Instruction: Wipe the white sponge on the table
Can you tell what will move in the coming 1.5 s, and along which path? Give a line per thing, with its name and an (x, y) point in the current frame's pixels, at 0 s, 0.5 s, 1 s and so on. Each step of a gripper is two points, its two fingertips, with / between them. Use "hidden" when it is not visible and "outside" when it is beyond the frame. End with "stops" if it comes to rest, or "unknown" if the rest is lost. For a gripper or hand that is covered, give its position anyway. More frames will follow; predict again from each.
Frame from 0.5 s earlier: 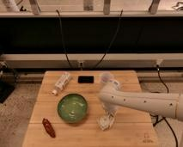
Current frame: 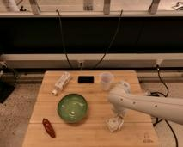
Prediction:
crumpled white sponge: (115, 124) (120, 117) (115, 112) (107, 114)
robot's right gripper: (122, 118)/(121, 117) (125, 110)/(124, 110) (119, 107)/(118, 107) (110, 108)/(109, 108)

